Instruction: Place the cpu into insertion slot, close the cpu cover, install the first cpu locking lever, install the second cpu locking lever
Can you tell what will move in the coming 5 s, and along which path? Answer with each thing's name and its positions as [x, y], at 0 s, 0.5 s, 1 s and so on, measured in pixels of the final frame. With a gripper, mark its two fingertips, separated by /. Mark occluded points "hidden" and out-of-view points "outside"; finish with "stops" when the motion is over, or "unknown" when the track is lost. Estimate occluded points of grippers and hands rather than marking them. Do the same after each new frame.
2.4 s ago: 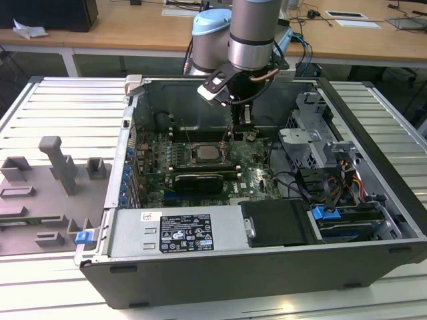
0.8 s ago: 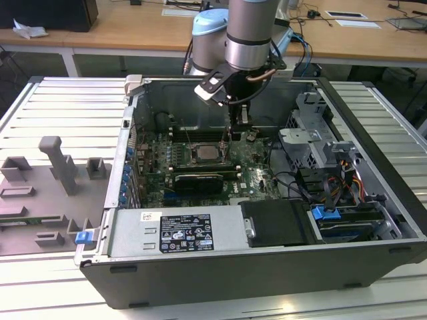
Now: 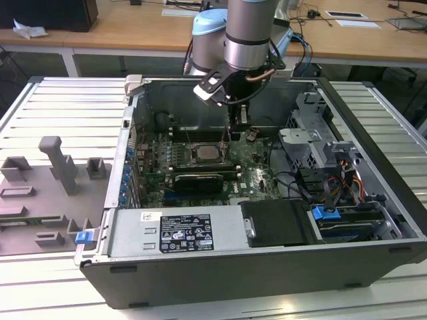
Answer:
metal cpu socket cover: [225, 141] [225, 141] [225, 141] [224, 141] [224, 141] [216, 146] [209, 151] stops
gripper: [234, 141]/[234, 141] [233, 141]/[233, 141] [233, 141]/[233, 141] [232, 141]/[232, 141] [232, 141]/[232, 141] [231, 141]/[231, 141] [231, 141]/[231, 141] [230, 141]/[230, 141] [230, 141]/[230, 141] [227, 141]/[227, 141] [223, 141]/[223, 141]

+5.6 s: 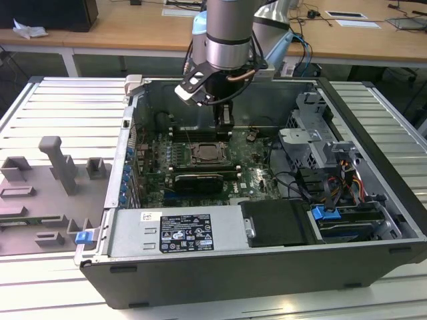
gripper: [219, 141]/[219, 141] [213, 141]/[213, 141] [210, 141]/[210, 141] [208, 141]/[208, 141] [209, 140]/[208, 140] [209, 139]/[209, 139] [209, 138]/[209, 138] [209, 138]/[209, 137] [209, 137]/[209, 137] stops

